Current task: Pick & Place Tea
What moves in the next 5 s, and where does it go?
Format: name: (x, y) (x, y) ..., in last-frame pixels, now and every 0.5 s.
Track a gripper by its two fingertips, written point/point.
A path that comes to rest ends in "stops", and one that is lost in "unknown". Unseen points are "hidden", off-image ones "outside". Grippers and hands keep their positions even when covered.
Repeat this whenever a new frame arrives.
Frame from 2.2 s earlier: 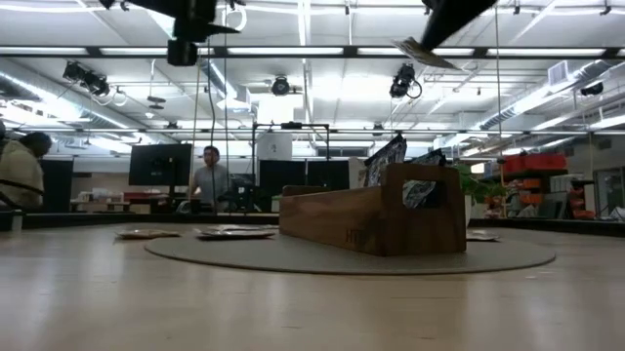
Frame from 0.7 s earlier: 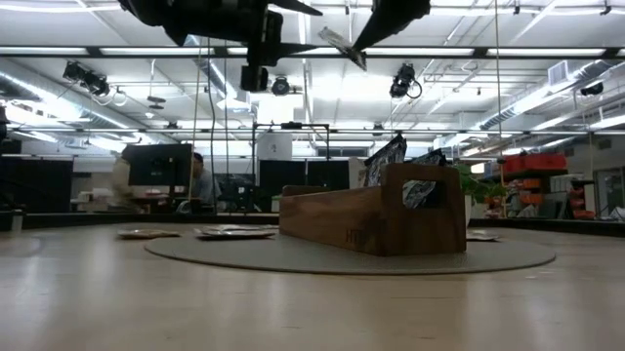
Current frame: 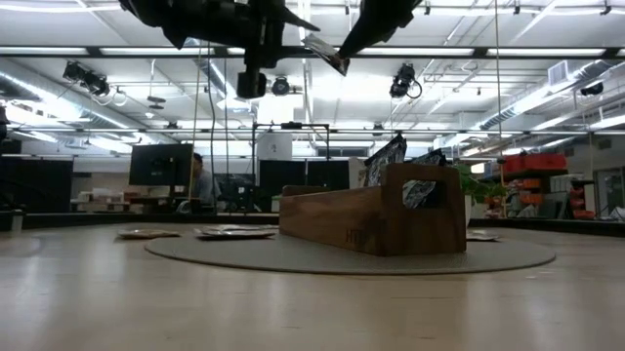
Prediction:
pale tea packet: (326, 55) (326, 41) hidden hidden hidden hidden hidden hidden hidden hidden hidden
robot's left gripper: (314, 51)/(317, 31) (314, 40)/(314, 40) outside outside outside outside outside outside outside outside (250, 5)/outside
robot's right gripper: (341, 55)/(341, 55) (344, 43)/(344, 45) outside outside outside outside outside outside outside outside outside

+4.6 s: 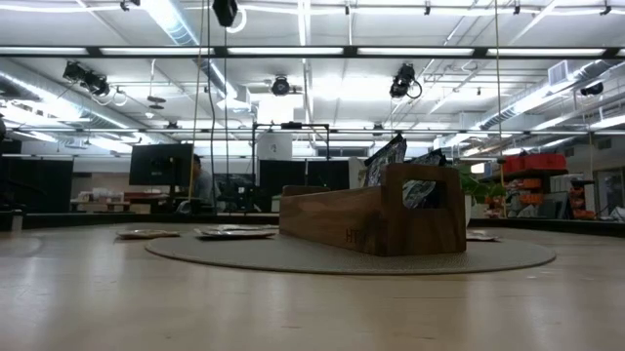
pale tea packet: hidden hidden (339, 31) (373, 112) (363, 143) (360, 157) (360, 164) (362, 170) (363, 176) stops
robot's left gripper: outside (244, 12)/outside (234, 29)/(232, 1) (234, 29)/(232, 2) stops
robot's right gripper: outside outside (352, 18)/(352, 18) (373, 103)/(373, 103) (362, 130)/(362, 130) (363, 139)/(363, 139) (366, 142)/(366, 142) (372, 152)/(372, 152) (368, 161)/(368, 161) (365, 159)/(380, 168) (348, 110)/(359, 126)

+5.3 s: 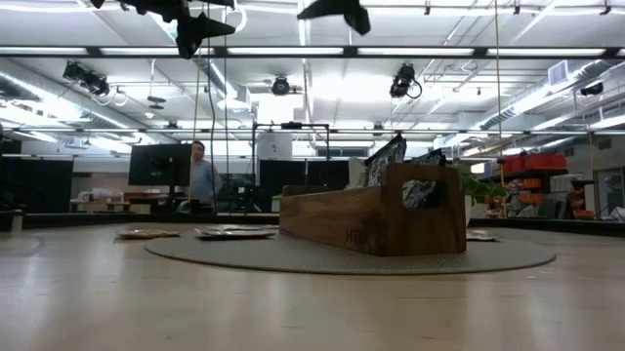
tan tea packet: (477, 236) (477, 236) (477, 236) (477, 236) (477, 236) (477, 236) (472, 228) (467, 221) (464, 221) (464, 232) (464, 236)
robot's left gripper: (235, 31)/(234, 5) (243, 8)/outside (244, 10)/outside (242, 18)/outside (240, 25)/outside (240, 25)/outside (240, 26)/outside (240, 27)/outside (239, 30)/(241, 3) (254, 50)/(257, 23) (254, 48)/(257, 22)
robot's right gripper: outside/(298, 18) outside (384, 61)/(388, 78) (474, 181)/(470, 187) (487, 214)/(481, 213) (480, 227)/(473, 225) (485, 243)/(479, 240) (471, 228)/(471, 228) (454, 185)/(454, 185) (456, 171)/(456, 172) (477, 208)/(474, 214)

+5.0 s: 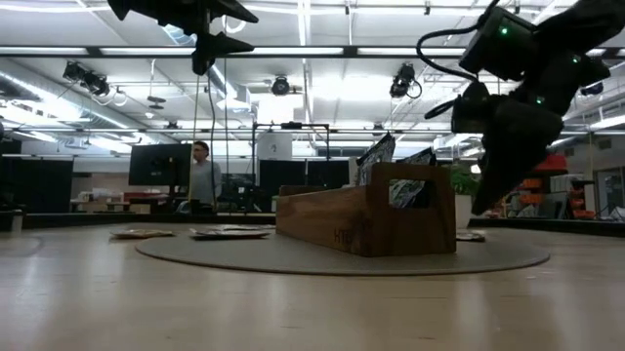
tan tea packet: (464, 236) (463, 236) (446, 234) (457, 223) (458, 226) (457, 233) (455, 237) (447, 235) (450, 237) (457, 238) (458, 239)
wooden tea caddy: (366, 212) (366, 212) (346, 211) (356, 211) (358, 212) (358, 212) (358, 211) (354, 211) (356, 211) stops
round grey placemat: (343, 252) (342, 252) (316, 253) (331, 253) (334, 253) (334, 253) (333, 253) (329, 253) (332, 253) (338, 253) (339, 253)
yellowish tea packet: (143, 234) (143, 234) (128, 233) stops
silvery tea packet: (229, 234) (229, 234) (212, 234) (223, 234) (225, 234) (225, 234) (224, 234) (222, 234) (225, 234) stops
robot's left gripper: (254, 48)/(257, 22) (254, 48)/(257, 22) (254, 48)/(257, 22) (254, 48)/(257, 22) (262, 64)/(267, 38) (286, 70)/(289, 42) (281, 60)/(283, 32) stops
robot's right gripper: (477, 208)/(474, 214) (479, 240)/(469, 237) (477, 250)/(477, 250) (462, 210)/(462, 210) (446, 173)/(446, 173) (461, 164)/(458, 167) (479, 219)/(458, 216) (473, 247)/(459, 243) (479, 251)/(479, 251) (448, 214)/(444, 214) (433, 220)/(428, 218)

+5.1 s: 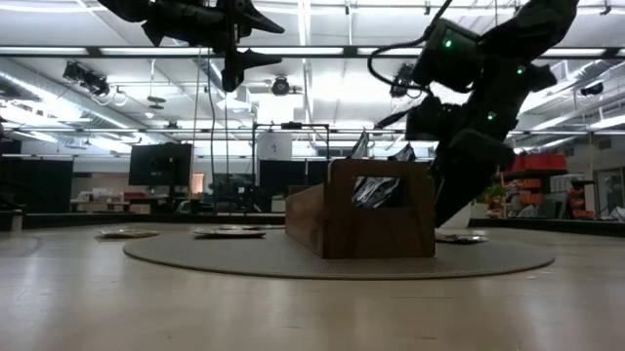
tan tea packet: (458, 239) (448, 239) (447, 214) (400, 148) (358, 88) (343, 60) (340, 56) (339, 56) (338, 54) hidden hidden
wooden tea caddy: (360, 211) (350, 211) (370, 211) stops
round grey placemat: (339, 253) (326, 254) (352, 252) (357, 252) stops
silvery tea packet: (229, 233) (222, 233) (242, 233) stops
robot's left gripper: (281, 60)/(283, 32) (281, 60)/(283, 32) (281, 60)/(283, 32) (280, 54)/(281, 23) (287, 42)/(289, 8) (303, 69)/(309, 36) (311, 72)/(316, 43) (313, 53)/(313, 50) (313, 51)/(313, 51) outside outside
robot's right gripper: (433, 226)/(428, 223) (439, 247)/(434, 245) (440, 224)/(440, 224) (400, 151)/(400, 151) (352, 78)/(352, 78) (341, 63)/(341, 63) (336, 58)/(336, 58) (333, 55)/(333, 55) (343, 24)/(345, 30) outside outside

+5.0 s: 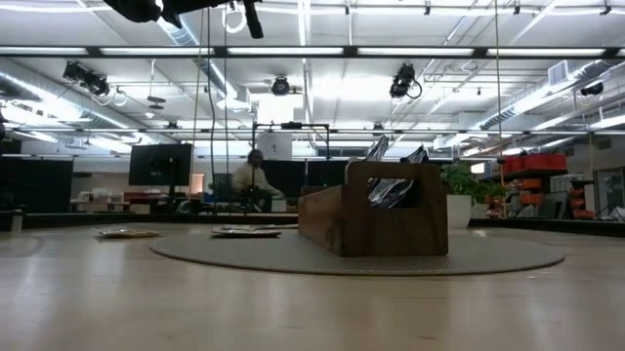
tan tea packet: hidden hidden hidden hidden (345, 10) (354, 52) (359, 127) (368, 163) (371, 168) hidden hidden
robot's left gripper: outside outside outside outside (273, 9)/outside outside (224, 13)/(224, 8) stops
robot's right gripper: outside outside outside outside (366, 9)/(366, 9) (361, 40)/(361, 40) (362, 122)/(362, 122) (366, 154)/(366, 154) (366, 157)/(366, 157) (364, 170)/(364, 170) (362, 168)/(372, 173)

